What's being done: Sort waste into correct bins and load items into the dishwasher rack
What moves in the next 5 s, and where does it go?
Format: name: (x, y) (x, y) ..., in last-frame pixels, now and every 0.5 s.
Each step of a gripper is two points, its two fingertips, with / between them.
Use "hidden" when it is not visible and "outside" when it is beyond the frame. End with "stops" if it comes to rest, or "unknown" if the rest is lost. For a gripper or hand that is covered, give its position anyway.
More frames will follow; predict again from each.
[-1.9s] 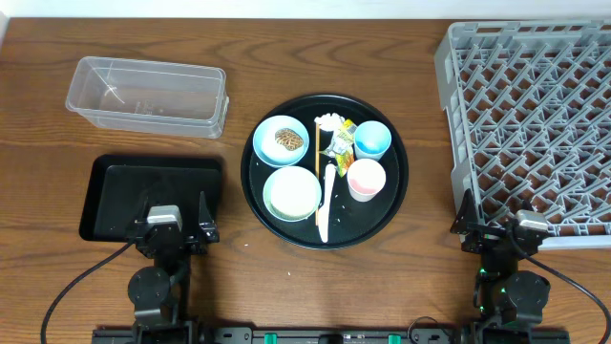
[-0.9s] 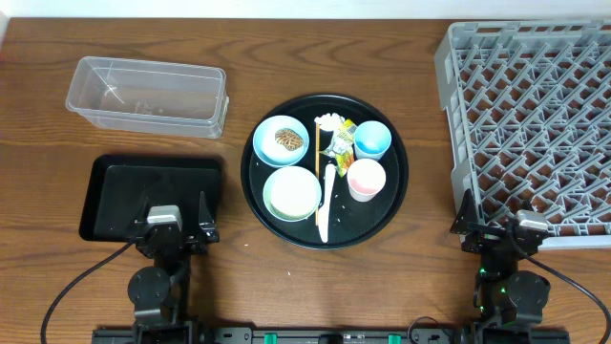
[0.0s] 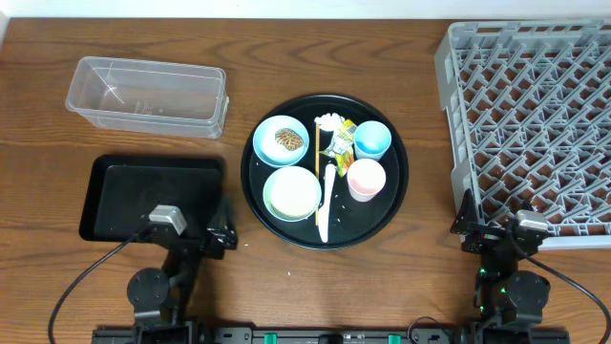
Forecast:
left gripper: (172, 189)/(226, 197) (223, 211)/(255, 218) (252, 213)/(264, 216) (292, 196)/(315, 219) (303, 196)/(326, 214) (309, 195)/(331, 210) (309, 194)/(329, 207) (308, 196)/(326, 207) (309, 199)/(321, 207) (310, 200)/(318, 206) (309, 199)/(316, 204)

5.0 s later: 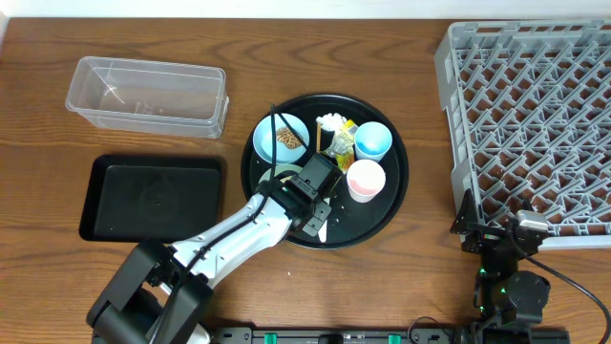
mint green bowl: (286, 191) (284, 190) (284, 181) (255, 171) (192, 169) (166, 169) (181, 165) (172, 166) (164, 169) stops
white rice: (287, 192) (285, 191) (284, 182) (269, 173) hidden (158, 172) (172, 181) (171, 190) (168, 195) stops
left gripper: (309, 199)/(316, 204) (308, 198)/(315, 203) (307, 189)/(314, 194) (278, 178)/(284, 183) (210, 171)/(218, 174) (168, 164)/(175, 158) (172, 160)/(179, 153) (158, 162)/(165, 155) (149, 166)/(155, 160) (148, 169)/(154, 162) (153, 169)/(159, 162)

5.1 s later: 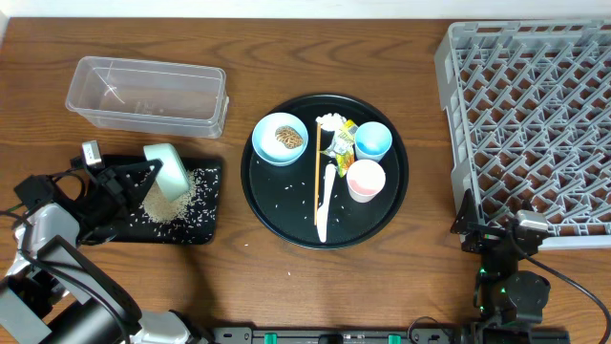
mint green bowl: (167, 171) (166, 167) (168, 172) (171, 178) (175, 187) (173, 182) (193, 185) (229, 195) (265, 201) (280, 199) (282, 195)
left gripper: (155, 169)/(160, 162) (153, 166)/(158, 160) (151, 166)/(157, 160) (152, 169)/(158, 163) (155, 177)/(161, 170) (154, 174)/(160, 167) (185, 180)/(191, 175) (236, 194)/(243, 194) (285, 204)/(292, 206) (303, 202)/(309, 204) (305, 200)/(311, 203)

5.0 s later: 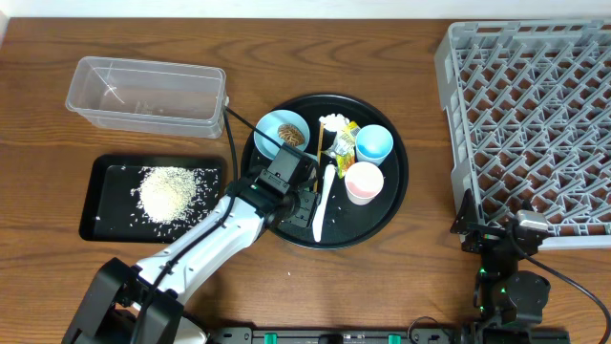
light blue bowl: (282, 136) (282, 136) (282, 136) (282, 136) (282, 136) (282, 136) (282, 136) (280, 136) (272, 133) (260, 118) (202, 136)
brown mushroom piece: (291, 135) hidden hidden hidden hidden hidden hidden hidden hidden (256, 120) hidden
left gripper: (305, 200)/(311, 203) (305, 175)/(325, 183) (305, 156)/(327, 165) (303, 141)/(327, 153) (302, 139)/(324, 151) (301, 140)/(321, 150) (301, 140)/(318, 150) (303, 142)/(310, 147) (296, 140)/(302, 144) (285, 127)/(292, 131) (223, 137)/(231, 140)

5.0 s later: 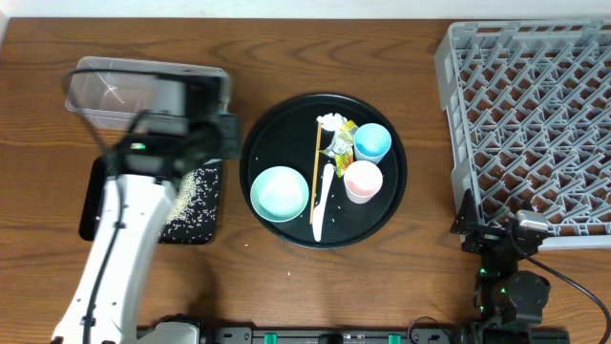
light blue bowl: (202, 136) (166, 151) (152, 169) (151, 183) (160, 183) (194, 165) (250, 134) (262, 126) (272, 135) (282, 142) (283, 143)
left gripper: (223, 137)/(231, 140) (171, 146)/(179, 139) (146, 167)/(154, 159) (136, 179)/(143, 172) (145, 178)/(152, 171) (188, 164)/(196, 157) (261, 139)/(269, 135) (284, 136)/(291, 138) (295, 144)/(301, 146) (301, 150)/(310, 153) (284, 167)/(296, 171)

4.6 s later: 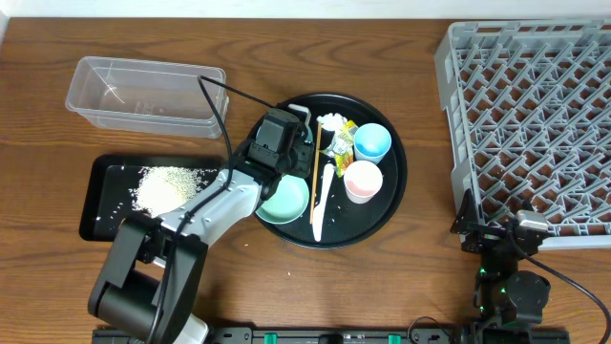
left gripper: (303, 151)/(311, 155) (279, 171)/(292, 175) (255, 192)/(272, 196) (230, 211)/(251, 212) (199, 221)/(221, 210) (171, 226)/(192, 209) (164, 226)/(182, 208) (163, 226)/(181, 208) (160, 227)/(179, 209) stops
right gripper: (468, 190)/(526, 200) (468, 190)/(526, 200) (468, 190)/(526, 200) (468, 190)/(526, 200) (466, 190)/(524, 199) (452, 198)/(500, 198) (415, 220)/(443, 195) (425, 203)/(460, 175) (342, 156)/(357, 150) (307, 176)/(328, 166) (273, 195)/(298, 181)

